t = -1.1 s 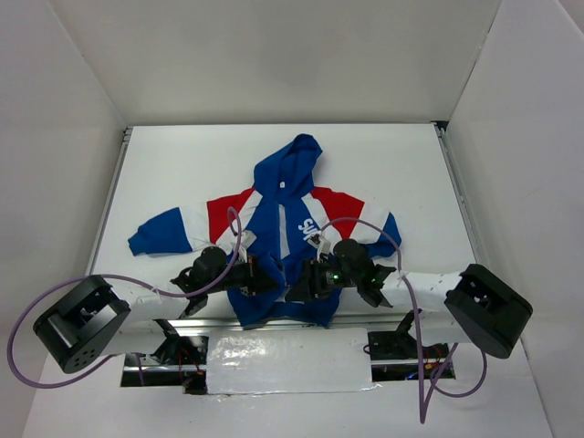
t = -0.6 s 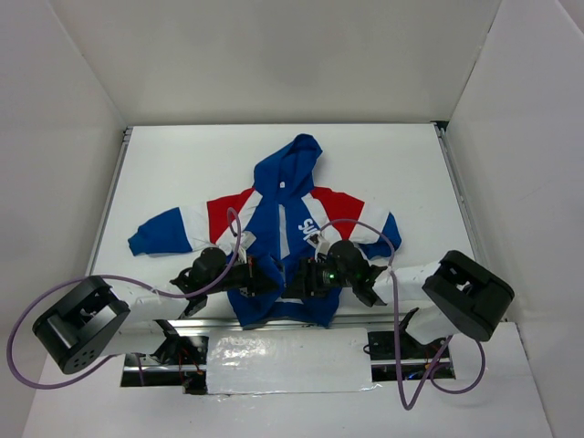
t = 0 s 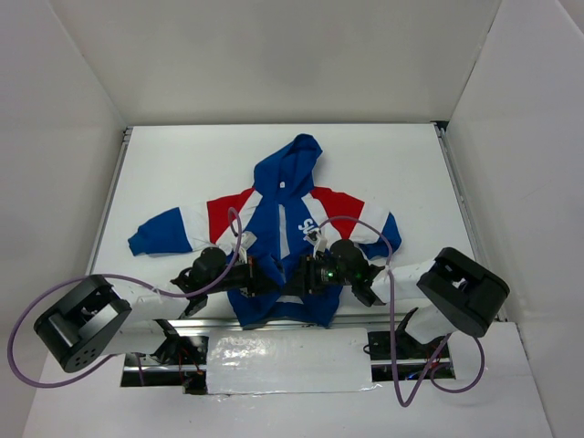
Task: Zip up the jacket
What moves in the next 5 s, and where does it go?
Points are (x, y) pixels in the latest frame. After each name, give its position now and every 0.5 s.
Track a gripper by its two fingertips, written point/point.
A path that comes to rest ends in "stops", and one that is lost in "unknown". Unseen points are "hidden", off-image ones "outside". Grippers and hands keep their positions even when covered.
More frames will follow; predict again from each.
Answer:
robot's left gripper: (279, 285)/(279, 285) (279, 285)/(279, 285) (279, 286)/(279, 286) (279, 286)/(279, 286) (280, 286)/(280, 286) (280, 286)/(280, 286) (281, 283)/(281, 283) (282, 288)/(282, 288) (290, 286)/(290, 286) (293, 293)/(293, 293) (291, 300)/(291, 300)
robot's right gripper: (280, 291)/(287, 290) (281, 295)/(288, 294) (282, 297)/(287, 296) (283, 297)/(286, 296) (283, 297)/(283, 297) (282, 296)/(282, 296) (284, 286)/(284, 286) (284, 283)/(284, 283) (287, 272)/(287, 272) (284, 257)/(284, 257) (282, 226)/(282, 226)

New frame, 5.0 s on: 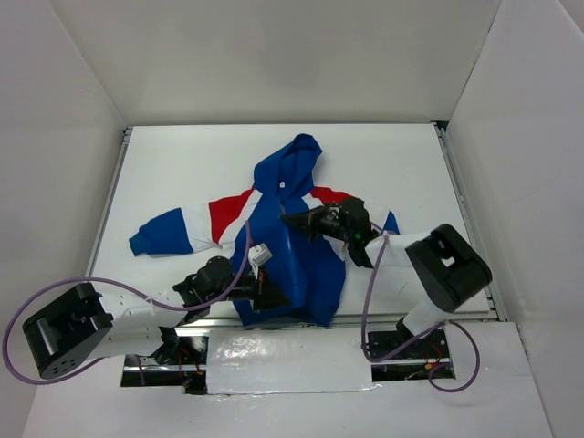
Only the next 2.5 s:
blue, red and white hooded jacket: (280, 233) (286, 221) stops
robot's left gripper: (291, 301)/(291, 301) (287, 288)/(287, 288) (284, 301)/(284, 301) (268, 275)/(291, 282) (191, 229)/(218, 217) (120, 235)/(152, 214)
robot's right gripper: (281, 216)/(281, 216) (287, 134)/(287, 134) (310, 82)/(310, 82) (308, 119)/(318, 138) (341, 150)/(363, 159) (390, 205)/(417, 212)

